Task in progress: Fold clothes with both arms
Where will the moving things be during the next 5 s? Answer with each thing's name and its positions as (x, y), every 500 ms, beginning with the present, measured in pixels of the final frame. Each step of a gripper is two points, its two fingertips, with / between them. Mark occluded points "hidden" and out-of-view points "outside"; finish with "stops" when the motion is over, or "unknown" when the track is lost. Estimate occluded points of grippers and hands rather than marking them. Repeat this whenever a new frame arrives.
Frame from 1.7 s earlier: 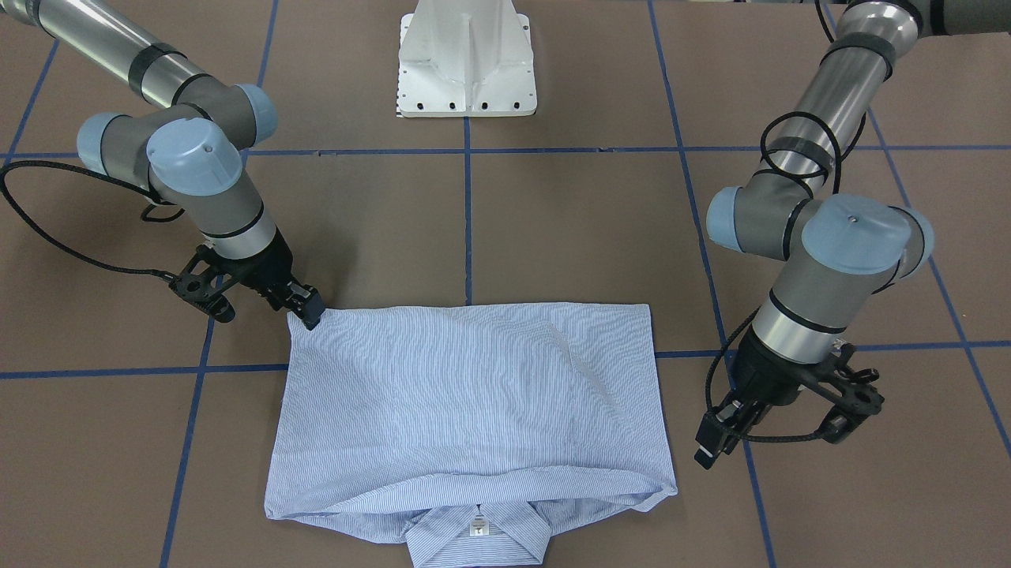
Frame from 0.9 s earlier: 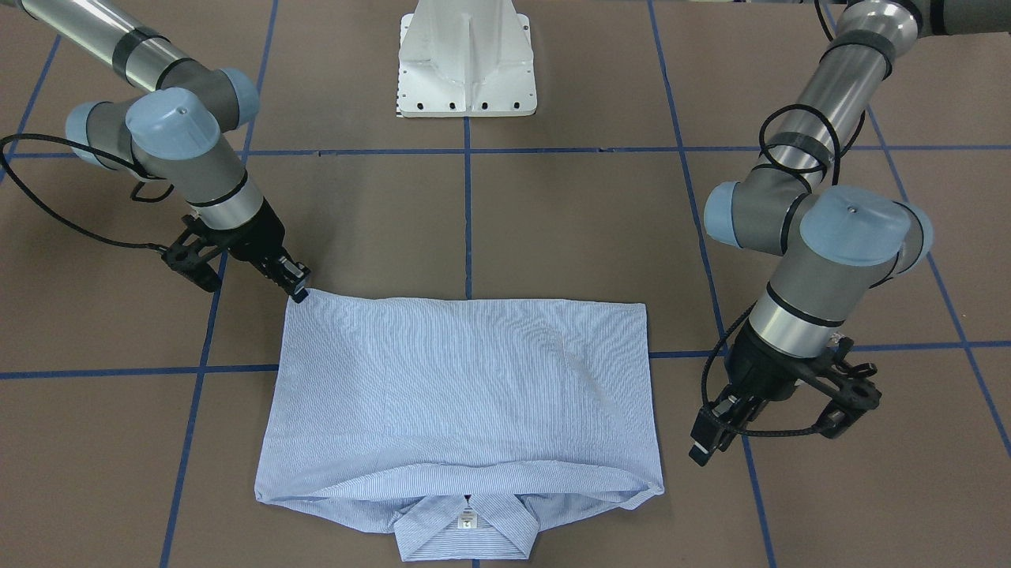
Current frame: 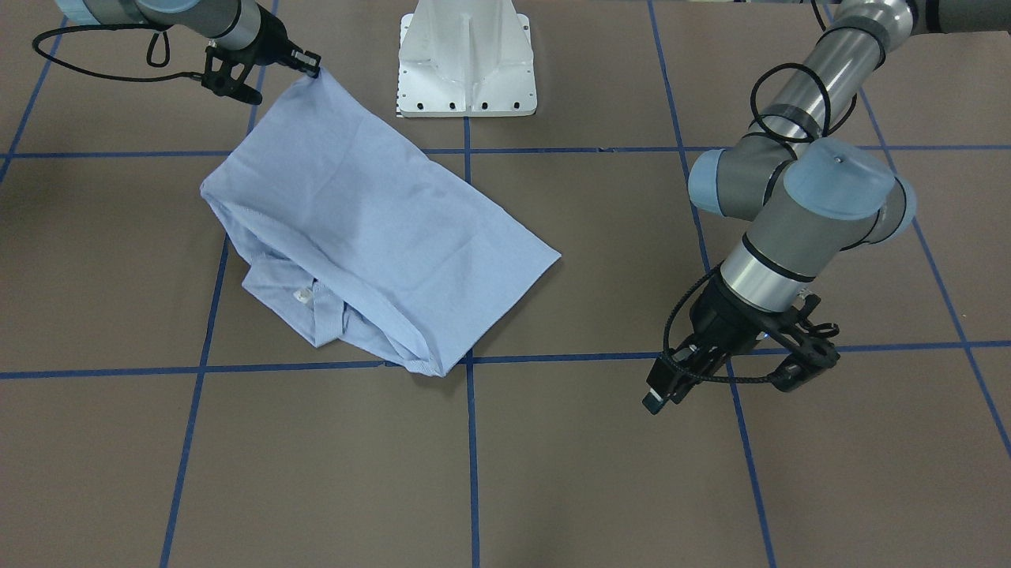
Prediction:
light blue striped shirt: (370, 230) (365, 204) (365, 200) (365, 200) (365, 200) (370, 207) (384, 222) (401, 241) (437, 295) (460, 328) (460, 328)
robot's left gripper: (671, 401)/(650, 411) (617, 298)/(596, 303) (569, 221)/(545, 229) (541, 203)/(518, 213) (532, 203)/(509, 213) (525, 212)/(503, 222) (518, 226)/(518, 226) (539, 290)/(539, 290) (569, 419)/(569, 419) (588, 442)/(562, 451) (611, 404)/(583, 412)
robot's right gripper: (317, 76)/(316, 76) (335, 28)/(308, 17) (320, 122)/(283, 99) (286, 205)/(252, 180) (279, 232)/(246, 207) (288, 241)/(254, 217) (295, 239)/(261, 215) (297, 238)/(262, 215) (309, 232)/(274, 210) (356, 221)/(318, 205) (382, 211)/(340, 197)

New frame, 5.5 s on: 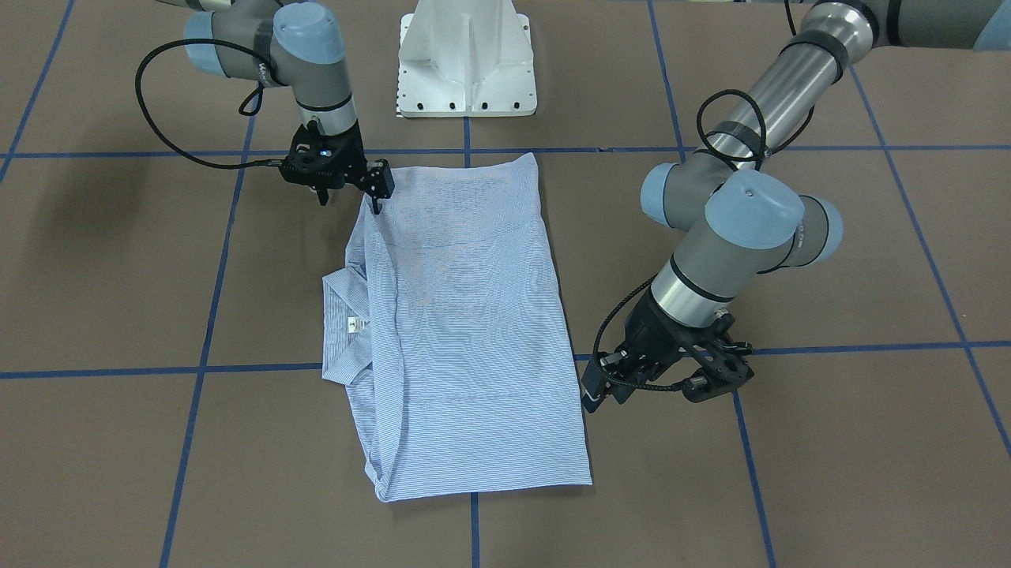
robot's left gripper: (615, 400)/(587, 408) (617, 400)/(589, 408) (618, 398)/(590, 406) (631, 381)/(604, 388) (646, 370)/(620, 376) (649, 363)/(623, 369) (647, 356)/(620, 362) stops
robot's right gripper: (376, 214)/(327, 206) (333, 255)/(279, 249) (333, 250)/(279, 242) (361, 234)/(309, 225) (359, 271)/(304, 267) (320, 321)/(260, 317) (320, 318)/(260, 313) (354, 251)/(312, 233) (382, 208)/(355, 182) (389, 192)/(364, 165) (390, 191)/(365, 165)

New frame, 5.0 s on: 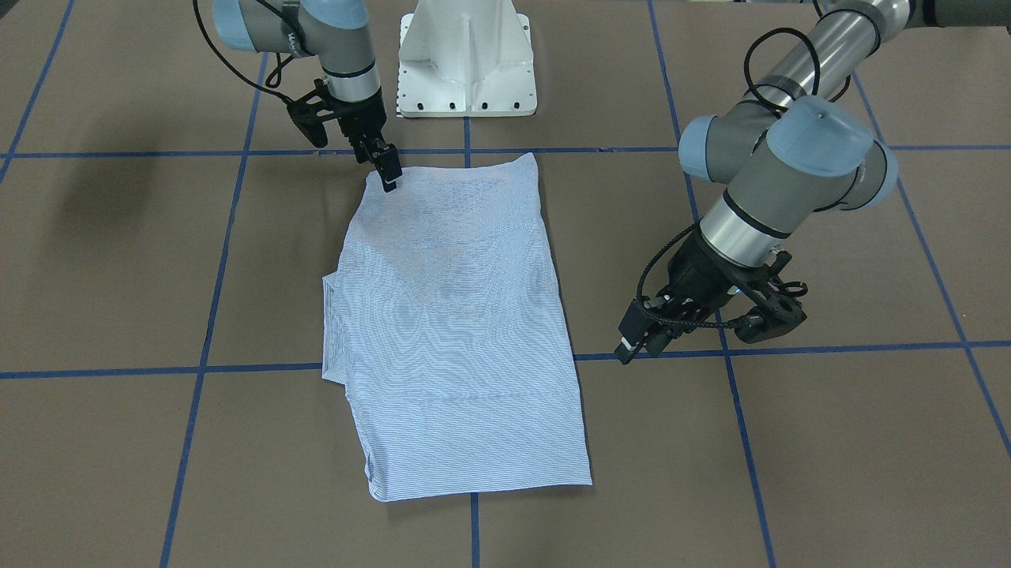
light blue striped shirt: (460, 328) (460, 328) (460, 328) (460, 328) (456, 324) (453, 320) (453, 320) (453, 320) (453, 319) (449, 305) (440, 257)
robot's left gripper: (648, 354)/(621, 360) (649, 353)/(622, 359) (652, 349)/(624, 356) (653, 331)/(627, 338) (598, 224)/(577, 229) (555, 171)/(536, 175) (544, 159)/(527, 163) (538, 157)/(525, 160) (528, 162)/(528, 162) (525, 146)/(525, 146) (518, 89)/(517, 89)
robot's right gripper: (390, 191)/(365, 164) (389, 191)/(368, 169) (380, 189)/(375, 184) (380, 182)/(379, 182) (382, 171)/(382, 170) (383, 165)/(382, 165) (383, 165)/(382, 164) (383, 165)/(382, 164) (383, 165)/(382, 164) (384, 155)/(383, 155) (368, 95)/(368, 95)

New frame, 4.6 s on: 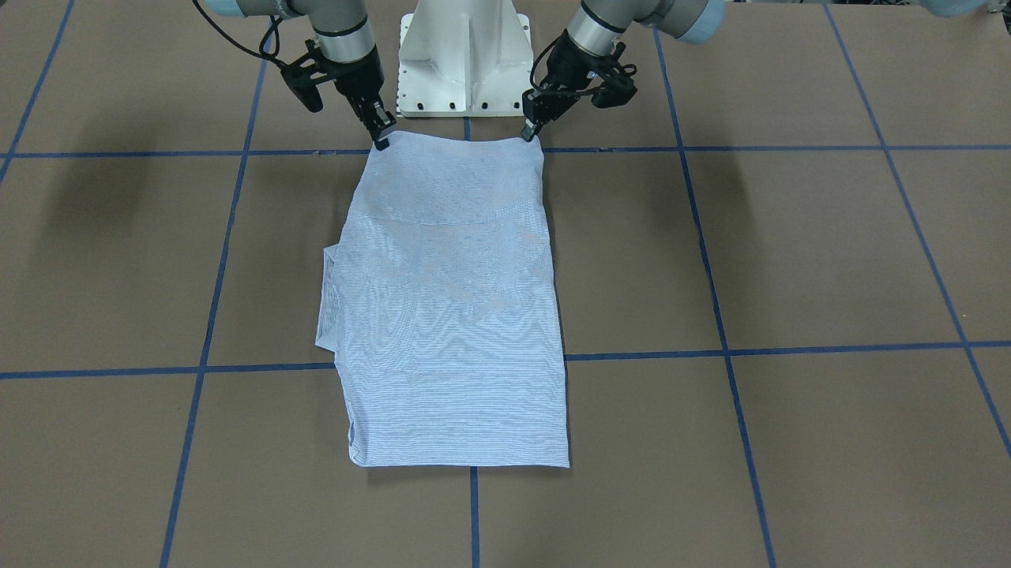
light blue striped shirt: (449, 303) (438, 247) (438, 257) (440, 279) (442, 301) (442, 309) stops
robot's left gripper: (525, 139)/(525, 139) (516, 81)/(516, 81) (524, 117)/(524, 117) (533, 204)/(533, 204) (536, 300)/(536, 300) (573, 379)/(553, 388) (613, 386)/(575, 401) (714, 357)/(670, 353) (899, 338)/(848, 322) outside outside
robot's right gripper: (383, 148)/(382, 147) (365, 90)/(364, 90) (354, 143)/(353, 142) (337, 220)/(336, 219) (348, 295)/(347, 293) (349, 385)/(328, 366) (332, 414)/(288, 376) (226, 423)/(169, 401) (66, 407)/outside outside outside

